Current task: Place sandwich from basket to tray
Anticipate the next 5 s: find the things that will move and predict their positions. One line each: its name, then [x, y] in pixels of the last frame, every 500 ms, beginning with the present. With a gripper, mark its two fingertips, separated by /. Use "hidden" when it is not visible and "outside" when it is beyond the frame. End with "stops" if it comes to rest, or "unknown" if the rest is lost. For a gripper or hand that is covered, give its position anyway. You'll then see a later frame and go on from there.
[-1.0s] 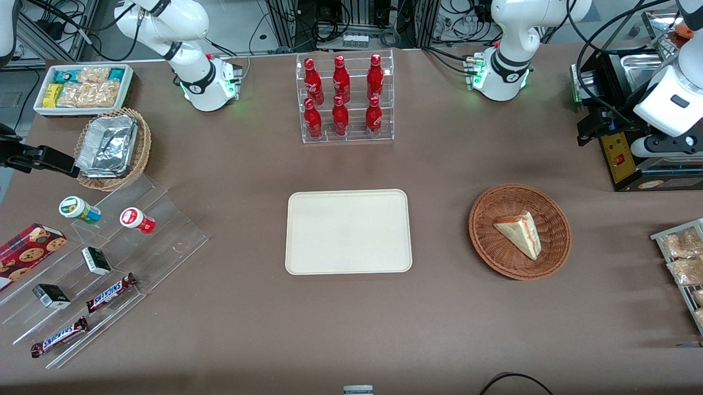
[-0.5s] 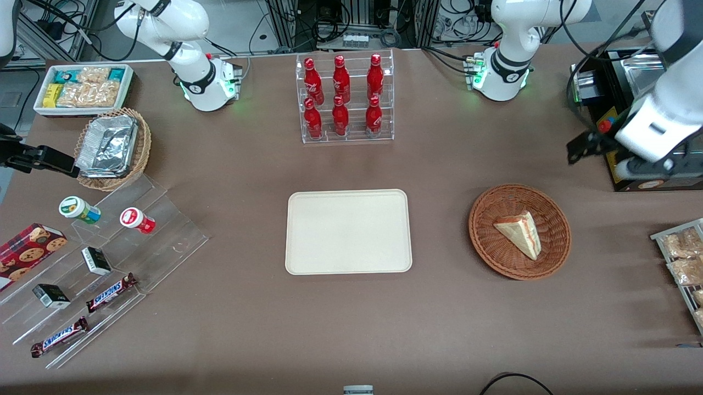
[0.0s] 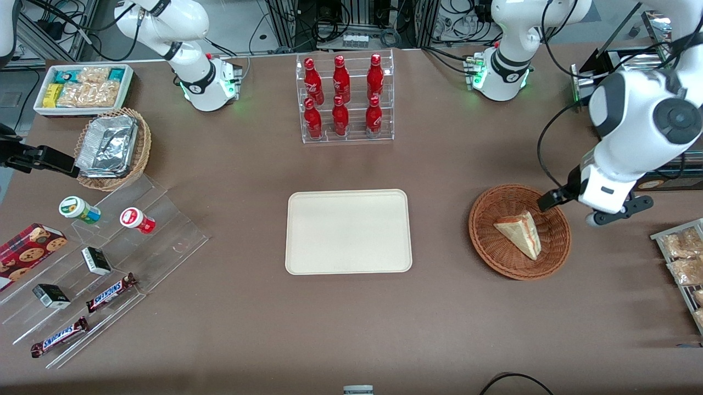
triangular sandwich: [522, 234] [522, 234] [522, 234] [522, 234] [507, 233] [488, 232] [431, 230] [370, 229] [369, 234] stops
gripper: [542, 208]/[574, 196] [531, 228]/[556, 210] [518, 234]/[541, 216] [513, 230]/[530, 215] [517, 225]/[523, 219] [500, 219]/[505, 217] [419, 208]/[424, 207] [370, 211]/[376, 211] [369, 222]/[374, 222] [362, 224]/[377, 224] [359, 232]/[390, 229]

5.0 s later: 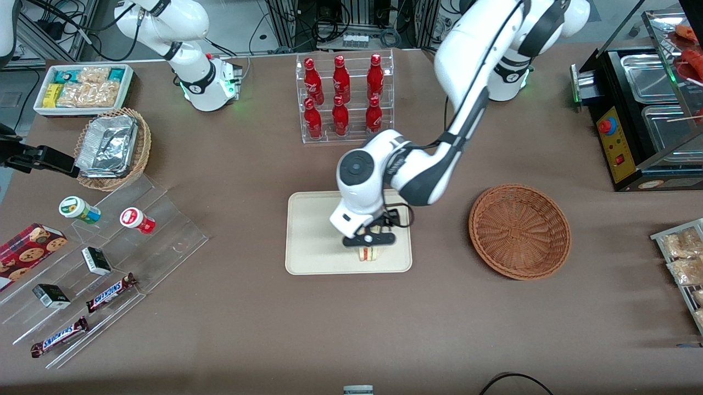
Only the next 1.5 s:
gripper: [357, 231]/[388, 228] [406, 253]/[440, 248] [483, 252]/[519, 250] [539, 205]/[580, 205]

